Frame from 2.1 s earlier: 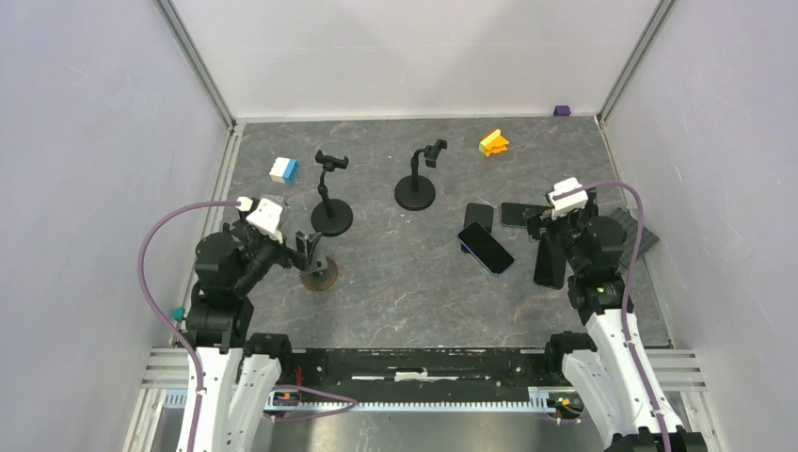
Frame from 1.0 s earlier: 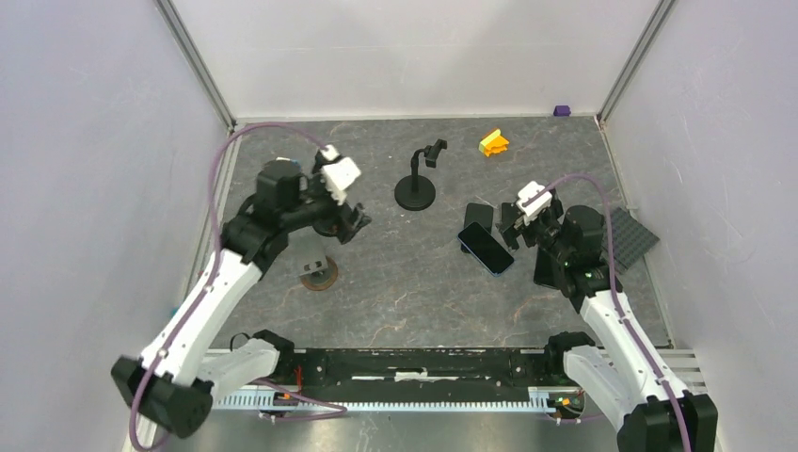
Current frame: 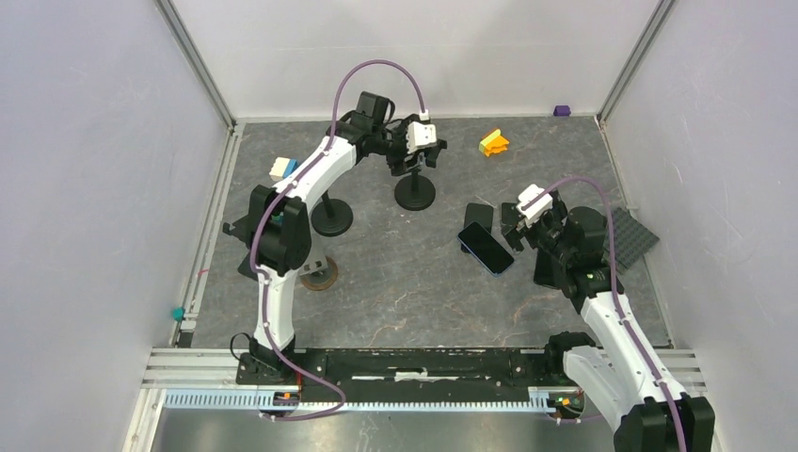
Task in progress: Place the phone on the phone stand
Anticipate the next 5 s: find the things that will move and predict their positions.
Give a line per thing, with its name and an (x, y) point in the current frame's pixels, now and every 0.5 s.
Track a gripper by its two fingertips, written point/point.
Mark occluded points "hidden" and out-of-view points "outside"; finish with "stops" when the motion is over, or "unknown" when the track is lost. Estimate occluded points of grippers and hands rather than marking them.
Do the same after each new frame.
black phone stand with round base: (420, 175) (418, 185) (414, 205) (411, 246) (410, 261) (410, 261) (410, 261) (411, 260) (416, 252) stops
left gripper: (411, 175)/(425, 157) (413, 177)/(419, 169) (410, 192)/(416, 185) (407, 231)/(414, 224) (398, 253)/(411, 239) (392, 263)/(402, 248) (402, 262)/(408, 245) (405, 255)/(409, 245) (413, 242)/(416, 229) (412, 245)/(423, 222) (395, 254)/(409, 203)
right gripper: (515, 251)/(504, 228) (516, 253)/(504, 230) (516, 253)/(504, 231) (514, 262)/(501, 240) (511, 267)/(497, 245) (509, 268)/(494, 247) (510, 268)/(495, 247) (510, 268)/(495, 247) (504, 268)/(489, 246) (495, 274)/(477, 252) (487, 271)/(470, 248)

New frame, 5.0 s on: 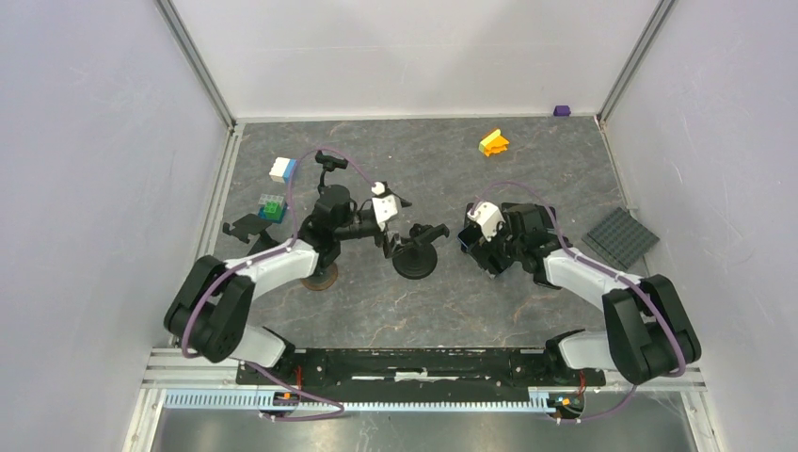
black phone with blue edge: (485, 248) (485, 248) (484, 249) (486, 252) (499, 254) (499, 247) (494, 209) (494, 191) stops
left gripper: (395, 253)/(410, 204) (384, 255)/(393, 202) (381, 259)/(389, 206) (380, 260)/(388, 208) (381, 260)/(387, 208) (390, 242)/(392, 197) (428, 202)/(412, 175) (466, 178)/(449, 156) (475, 181)/(463, 163) (479, 185)/(472, 172) (482, 189)/(478, 178)
right gripper: (487, 271)/(470, 248) (480, 266)/(470, 237) (481, 266)/(476, 236) (486, 266)/(484, 238) (496, 267)/(498, 241) (497, 262)/(499, 236) (497, 233)/(494, 207) (498, 219)/(496, 193) (495, 222)/(492, 194) stops

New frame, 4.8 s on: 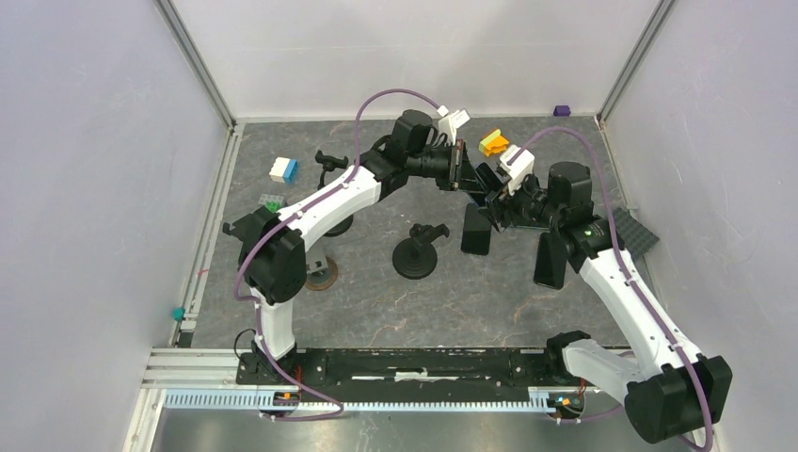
black phone with blue edge: (489, 189) (489, 189) (479, 189) (461, 176) (442, 211) (446, 228) (443, 233) (438, 239) (435, 241) (435, 252) (425, 266)
left gripper: (481, 189)/(478, 177) (483, 189)/(479, 179) (470, 185)/(468, 175) (449, 176)/(448, 165) (432, 211)/(434, 201) (436, 229)/(440, 219) (433, 233)/(439, 225) (430, 236)/(436, 229) (429, 237)/(435, 230) (430, 249)/(436, 242) (418, 261)/(425, 255)
right gripper: (494, 224)/(491, 196) (493, 226)/(489, 196) (497, 231)/(491, 203) (504, 229)/(494, 202) (509, 241)/(491, 216) (503, 254)/(488, 233) (499, 257)/(484, 235) (493, 258)/(478, 237) (487, 257)/(473, 234) (475, 253)/(465, 223) (452, 249)/(457, 218)

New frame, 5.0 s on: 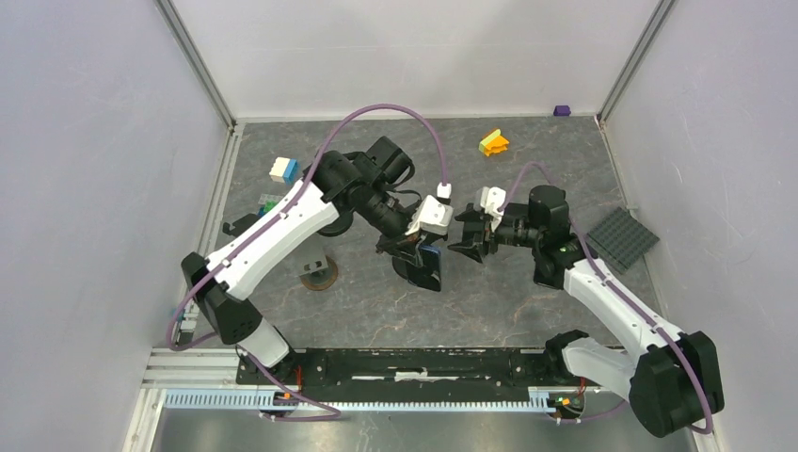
black phone with blue edge: (424, 267) (422, 264) (433, 255) (444, 243) (448, 236) (446, 235) (445, 234) (443, 231) (441, 227) (441, 221) (441, 217)
black phone stand with round base: (420, 251) (420, 251) (420, 251) (420, 250) (420, 249) (421, 248) (421, 247) (422, 244) (424, 242) (425, 237) (427, 233)
left gripper: (416, 262)/(424, 256) (415, 259)/(423, 253) (425, 251)/(432, 244) (435, 240)/(441, 233) (440, 233)/(446, 225) (439, 230)/(445, 222) (438, 227)/(444, 220) (437, 224)/(443, 217) (436, 222)/(442, 214) (436, 218)/(442, 210) (436, 213)/(442, 206)
right gripper: (450, 248)/(456, 217) (446, 244)/(449, 220) (441, 236)/(444, 223) (446, 232)/(449, 220) (455, 231)/(456, 217) (457, 230)/(458, 217) (459, 230)/(459, 216) (459, 228)/(459, 216) (458, 225)/(458, 215) (458, 222)/(458, 212) (456, 218)/(457, 208)

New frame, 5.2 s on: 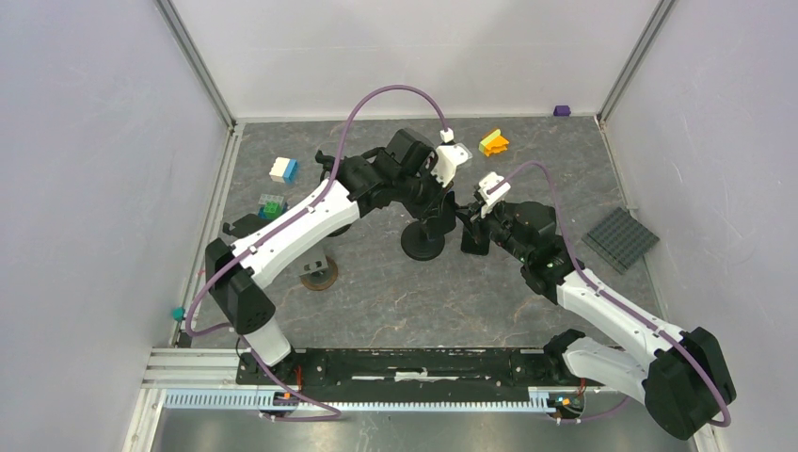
black phone with blue edge: (440, 215) (440, 215) (440, 215) (440, 214) (423, 200) (395, 181) (399, 186) (405, 191) stops
black phone stand with round base: (428, 231) (428, 231) (428, 231) (428, 231) (410, 217) (381, 195) (388, 200) (396, 207) stops
left gripper: (435, 211)/(441, 204) (435, 211)/(441, 204) (435, 211)/(441, 204) (435, 211)/(441, 203) (419, 199)/(426, 192) (394, 182)/(402, 174) (398, 185)/(406, 178) (401, 188)/(408, 180) (403, 188)/(411, 180) (405, 192)/(419, 173) (403, 192)/(418, 173)
right gripper: (455, 216)/(456, 206) (455, 216)/(456, 206) (454, 215)/(455, 206) (453, 216)/(455, 205) (454, 227)/(461, 212) (449, 236)/(459, 221) (441, 233)/(453, 216) (435, 227)/(449, 206) (431, 224)/(446, 202) stops

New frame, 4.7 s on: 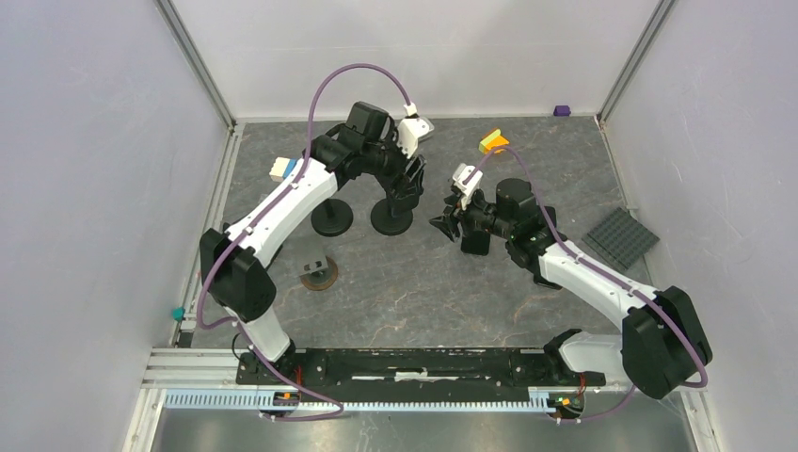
black phone with blue edge: (407, 191) (407, 191) (407, 188) (405, 183) (409, 171) (416, 159) (423, 148) stops
black phone stand with round base: (397, 205) (397, 205) (395, 203) (397, 197) (403, 186) (411, 173) (418, 164) stops
left gripper: (404, 195)/(423, 167) (403, 191)/(416, 176) (403, 184)/(411, 175) (404, 177)/(410, 170) (409, 162)/(414, 155) (416, 153)/(421, 145) (422, 141)/(426, 134) (422, 141)/(429, 132) (410, 155)/(422, 143) (373, 180)/(389, 162) (336, 193)/(352, 170)
right gripper: (430, 221)/(446, 199) (430, 221)/(446, 199) (434, 219)/(451, 196) (438, 218)/(453, 196) (441, 218)/(457, 197) (446, 216)/(462, 195) (448, 214)/(465, 194) (450, 212)/(466, 193) (452, 211)/(468, 191) (456, 217)/(470, 199) (460, 224)/(473, 207)

